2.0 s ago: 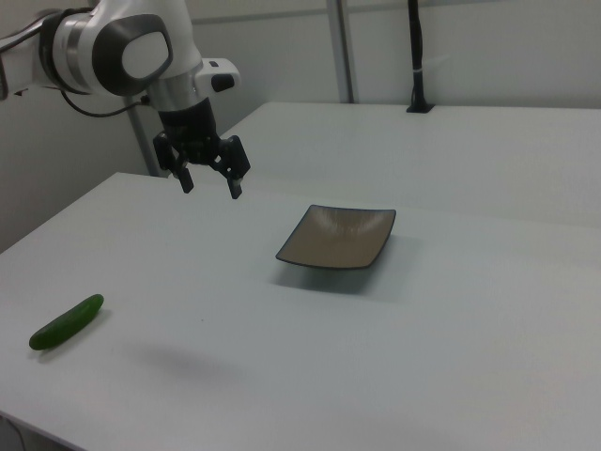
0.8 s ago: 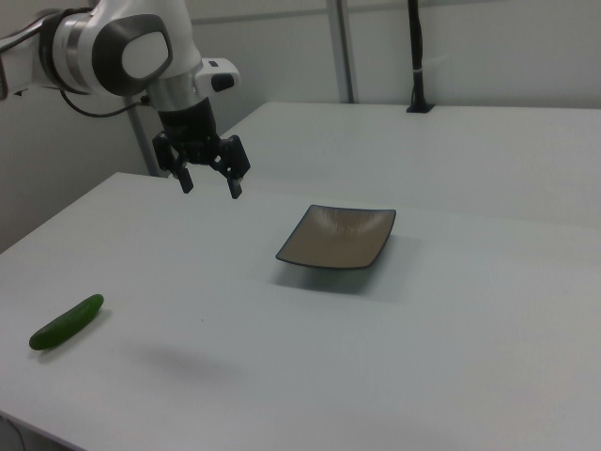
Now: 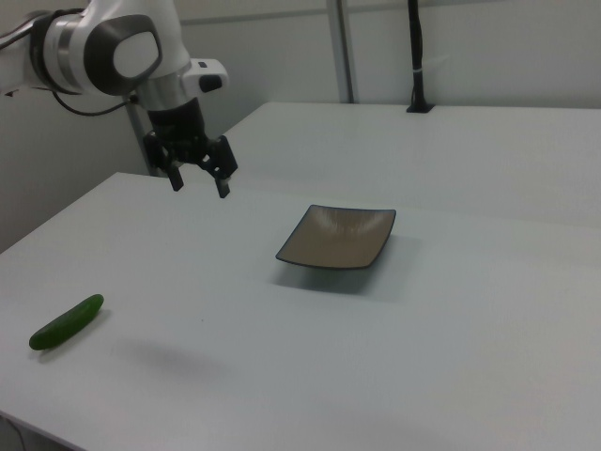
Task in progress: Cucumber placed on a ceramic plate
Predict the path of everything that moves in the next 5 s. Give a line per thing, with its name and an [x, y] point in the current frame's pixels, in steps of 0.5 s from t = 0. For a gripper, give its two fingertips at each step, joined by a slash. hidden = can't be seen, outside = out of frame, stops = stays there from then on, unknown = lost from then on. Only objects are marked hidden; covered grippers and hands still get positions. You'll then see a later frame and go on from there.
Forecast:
green cucumber: [67, 322] [67, 322] [67, 322] [67, 322] [67, 322] [67, 322] [67, 322] [67, 322] [66, 321] [63, 319] [70, 290]
gripper: [224, 194]/[182, 188] [170, 194]/[135, 186] [106, 198]/[75, 188] [57, 216]/[25, 208] [47, 247]/[17, 239] [57, 281]/[28, 272] [64, 312]/[35, 303] [72, 323]/[43, 314] [74, 327]/[48, 320] [69, 329]/[56, 326] [79, 304]/[66, 300]

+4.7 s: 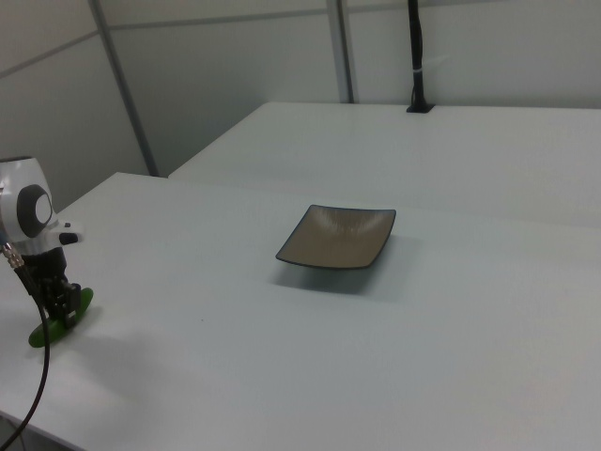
green cucumber: [62, 319] [76, 270] [102, 235] [151, 227] [200, 220] [244, 217] [284, 218] [323, 219] [335, 223] [340, 228] [345, 233]
gripper: [70, 326]/[57, 322] [88, 279]/[76, 276] [101, 237]/[86, 233] [145, 231]/[127, 227] [198, 227]/[179, 224] [286, 206]/[268, 203] [335, 205]/[319, 204] [342, 221]/[326, 220] [354, 224]/[329, 222] [350, 187]/[314, 186] [318, 164]/[277, 157]

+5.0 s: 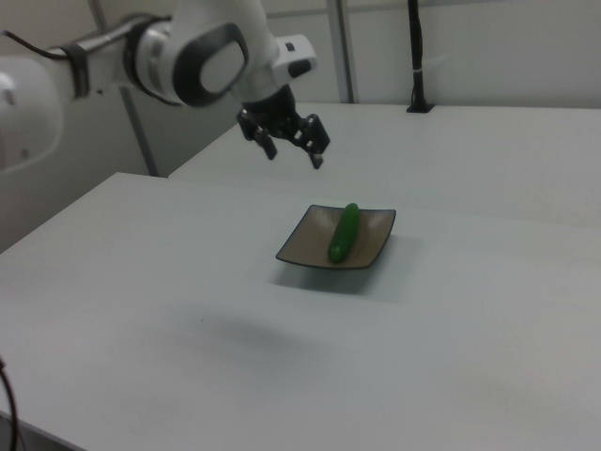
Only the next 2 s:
gripper: [319, 164]/[278, 157] [265, 179]/[226, 162] [231, 189]/[193, 173] [218, 190]/[179, 177] [253, 193]/[212, 187]

